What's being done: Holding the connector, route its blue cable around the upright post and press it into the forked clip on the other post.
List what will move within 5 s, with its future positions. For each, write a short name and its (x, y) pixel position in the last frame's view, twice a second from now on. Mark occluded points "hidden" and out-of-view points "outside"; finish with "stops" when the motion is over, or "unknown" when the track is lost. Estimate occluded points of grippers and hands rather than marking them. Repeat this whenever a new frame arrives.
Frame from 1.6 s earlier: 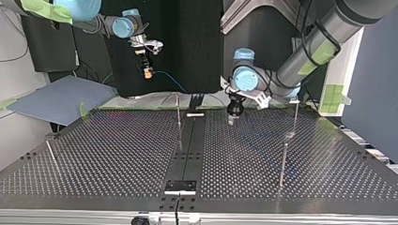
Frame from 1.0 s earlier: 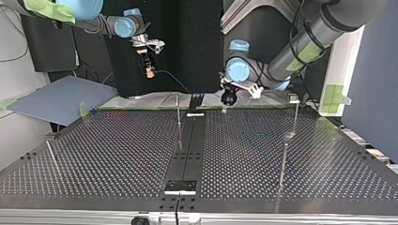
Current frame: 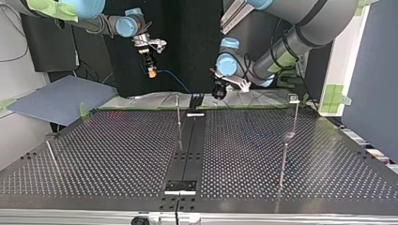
blue cable with connector: (229, 111) (229, 110) (228, 109) (228, 108) (228, 107) (231, 106) stops
robot's left gripper: (217, 102) (210, 100) (207, 102) (202, 100) (200, 100) (201, 100) (200, 98) (203, 95) (201, 96) (203, 98) (205, 99)

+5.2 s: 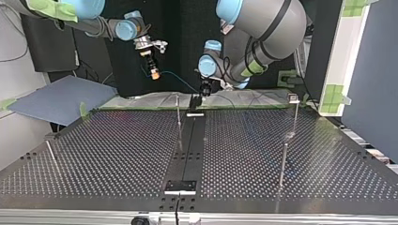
blue cable with connector: (233, 106) (231, 106) (230, 106) (228, 105) (226, 103) (223, 102) (222, 103) (220, 105) (216, 108) (211, 112) (208, 118)
robot's left gripper: (203, 99) (206, 98) (207, 100) (205, 95) (198, 90) (196, 88) (194, 91) (191, 96) (193, 101) (193, 106) (197, 114)
robot's right gripper: (156, 75) (154, 75) (153, 76) (148, 78) (141, 79) (134, 81) (129, 85) (130, 86) (125, 89) (123, 94) (120, 100)

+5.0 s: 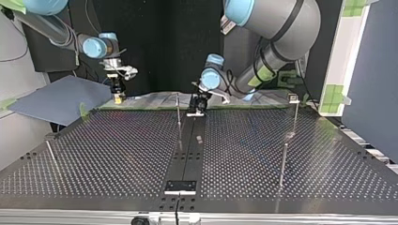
blue cable with connector: (208, 118) (207, 120) (208, 119) (210, 115) (213, 109) (214, 107) (214, 106) stops
robot's left gripper: (197, 114) (198, 114) (199, 111) (194, 99) (185, 94) (184, 93) (182, 91) (181, 90) (181, 89) (188, 81) (193, 79)

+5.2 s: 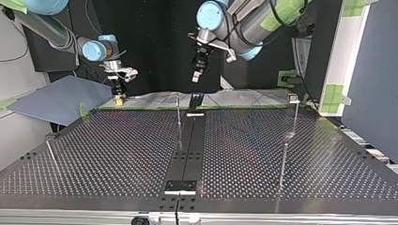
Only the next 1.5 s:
robot's left gripper: (195, 77) (203, 68) (207, 58) (209, 60)

